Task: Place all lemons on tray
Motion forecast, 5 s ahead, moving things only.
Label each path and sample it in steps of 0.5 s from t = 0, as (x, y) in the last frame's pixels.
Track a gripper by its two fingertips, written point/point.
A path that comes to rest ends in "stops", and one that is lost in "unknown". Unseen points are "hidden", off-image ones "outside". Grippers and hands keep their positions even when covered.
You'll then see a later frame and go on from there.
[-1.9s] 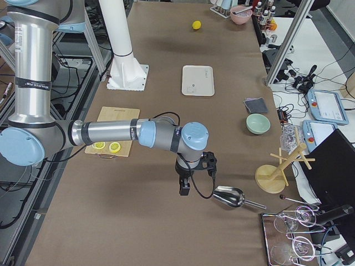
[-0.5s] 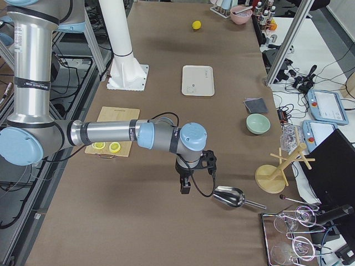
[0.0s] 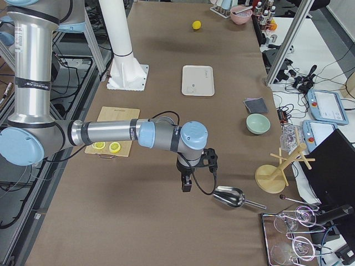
robot's right gripper: (183, 168)/(184, 188) (183, 168)/(185, 188) (183, 167)/(185, 187) (183, 167)/(185, 187) (186, 165)/(188, 185) (187, 161)/(191, 181) (190, 157)/(194, 176) (194, 144)/(197, 162) (193, 134)/(195, 150) (183, 132)/(185, 147) (175, 134)/(177, 148)

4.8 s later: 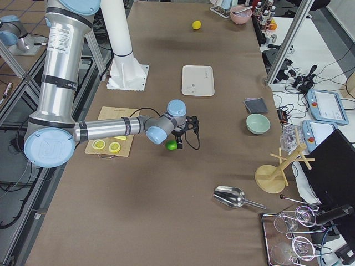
green lemon: (172, 145) (172, 145) (173, 141) (174, 136) (179, 127) (185, 116) (191, 105) (194, 99) (195, 96) (194, 91) (196, 87)
yellow lemon: (196, 25) (196, 25) (196, 25) (196, 25) (196, 25) (196, 25) (196, 25) (196, 25) (196, 25) (197, 25) (199, 31)
robot's left gripper: outside/(197, 2) outside/(197, 2) outside/(196, 2) outside/(196, 2) outside/(196, 4) (198, 7)/(197, 11) (198, 14)/(199, 18) (196, 20)/(198, 23) (194, 24)/(196, 28) (193, 27)/(194, 29) (200, 25)/(202, 27)
robot's right gripper: (178, 133)/(180, 147) (173, 136)/(175, 150) (172, 138)/(174, 151) (174, 135)/(175, 143) (179, 120)/(180, 128) (189, 107)/(190, 115) (194, 100)/(195, 108) (196, 95)/(197, 102) (196, 93)/(198, 100) (195, 89)/(196, 97) (193, 82)/(195, 89)

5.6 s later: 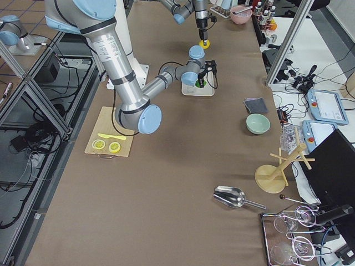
yellow lemon: (204, 44) hidden hidden hidden hidden (194, 71) stops
robot's left gripper: (201, 45)/(203, 47) (194, 58)/(196, 61) (192, 66)/(194, 69) (192, 70)/(194, 74) (196, 63)/(197, 67) (204, 38)/(202, 44) (208, 18)/(205, 24) (202, 10)/(199, 14) outside outside outside
robot's right gripper: (201, 81)/(202, 87) (198, 83)/(199, 89) (199, 79)/(199, 87) (204, 72)/(204, 84) (213, 74)/(213, 87) (218, 98)/(223, 111) (220, 125)/(226, 139) (210, 156)/(216, 172) (196, 176)/(201, 195) (185, 174)/(190, 195) (181, 175)/(184, 196)

